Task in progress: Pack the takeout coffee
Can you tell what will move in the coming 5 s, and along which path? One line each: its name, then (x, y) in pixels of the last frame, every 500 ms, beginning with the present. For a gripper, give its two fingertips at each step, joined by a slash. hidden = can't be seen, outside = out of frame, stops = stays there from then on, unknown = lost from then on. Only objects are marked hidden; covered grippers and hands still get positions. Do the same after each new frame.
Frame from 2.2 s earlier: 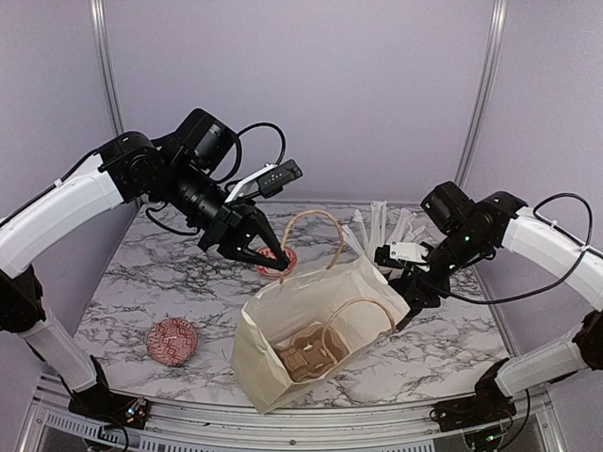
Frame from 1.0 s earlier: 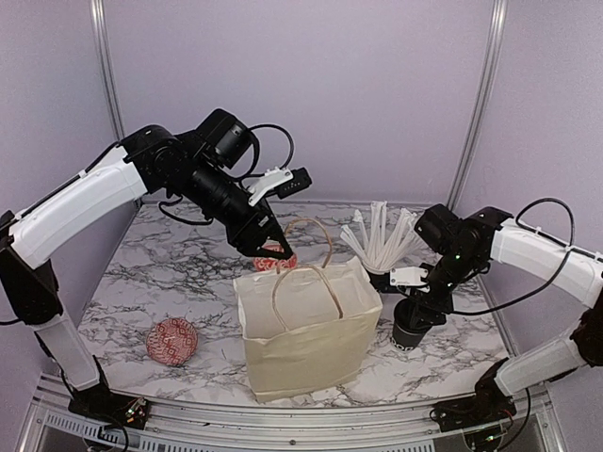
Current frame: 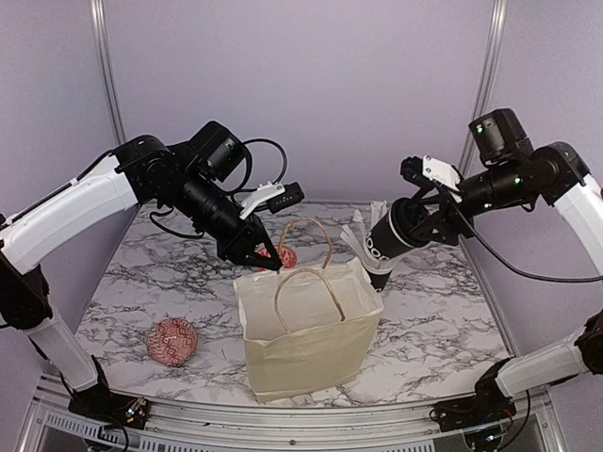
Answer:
cream paper bag with handles: (307, 329) (310, 325) (315, 307) (316, 305) (318, 306) (322, 312) (326, 331) (327, 346) stops
brown cardboard cup carrier: hidden hidden (305, 323) (305, 324) (306, 325) (308, 328) (313, 331) (316, 333) (315, 335) stops
black lidded coffee cup: (396, 232) (379, 229) (349, 243) (317, 283) (321, 310) (338, 316) (350, 324) (353, 334) (348, 332) (341, 329) (338, 330)
robot's left gripper: (277, 263)/(279, 267) (287, 263)/(287, 264) (292, 250)/(292, 250) (291, 249)/(292, 250) (291, 242)/(295, 249) (285, 220)/(295, 238) (272, 214)/(287, 233) (282, 252)/(298, 266) (300, 281)/(312, 293) (306, 291)/(315, 301) (308, 294)/(316, 305)
robot's right gripper: (411, 235)/(413, 205) (415, 227)/(403, 189) (386, 247)/(373, 209) (331, 287)/(323, 251) (325, 318)/(313, 281) (344, 328)/(328, 295) (370, 351)/(349, 318) (372, 353)/(354, 322) (360, 349)/(344, 317) (355, 341)/(342, 310) (352, 340)/(339, 310)

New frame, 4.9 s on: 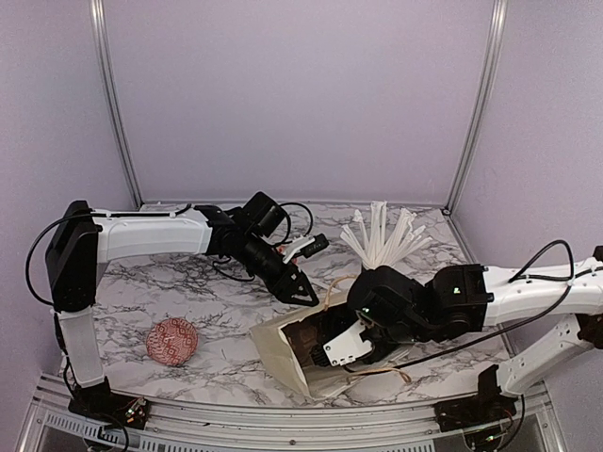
brown cardboard cup carrier: (314, 338) (314, 338) (314, 338) (314, 336) (313, 338) (309, 358) (309, 379) (313, 379) (312, 370) stops
black lidded coffee cup: (338, 330) (337, 330) (337, 328) (335, 323) (334, 328) (334, 344) (330, 360) (335, 359) (334, 347) stops
robot's left gripper: (308, 294)/(316, 305) (308, 296)/(316, 306) (304, 296)/(313, 307) (301, 294)/(310, 304) (300, 295)/(309, 304) (277, 263)/(288, 274) (248, 238)/(260, 251) (240, 229)/(253, 241) (235, 224)/(249, 237) (248, 222)/(254, 243) (264, 214)/(277, 235)
robot's right gripper: (352, 340)/(339, 310) (351, 339)/(337, 309) (351, 338)/(338, 308) (347, 335)/(334, 306) (342, 340)/(327, 311) (338, 351)/(321, 322) (343, 364)/(325, 339) (346, 365)/(330, 338) (336, 353)/(316, 319) (324, 330)/(302, 292) (333, 278)/(311, 232)

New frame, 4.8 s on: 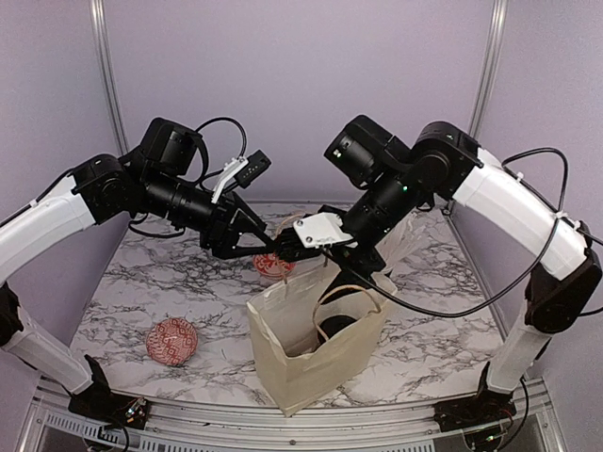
white paper-wrapped straw: hidden hidden (375, 241) (375, 241) (375, 241) (375, 241) (374, 233) (370, 187) (366, 158) (362, 177) (358, 197)
robot's left gripper: (264, 228)/(274, 248) (258, 179)/(279, 199) (215, 158)/(252, 170) (212, 160)/(249, 172) (212, 164)/(248, 176) (212, 167)/(249, 180) (214, 171)/(250, 184) (214, 171)/(249, 182) (210, 163)/(246, 173) (208, 163)/(245, 172) (204, 160)/(242, 169)
robot's right gripper: (322, 301)/(299, 259) (347, 220)/(339, 186) (386, 215)/(391, 209) (377, 208)/(382, 203) (371, 209)/(372, 207) (368, 209)/(370, 207) (368, 210)/(368, 210) (392, 130)/(392, 130) (416, 99)/(416, 99) (424, 125)/(424, 125) (425, 85)/(425, 85)

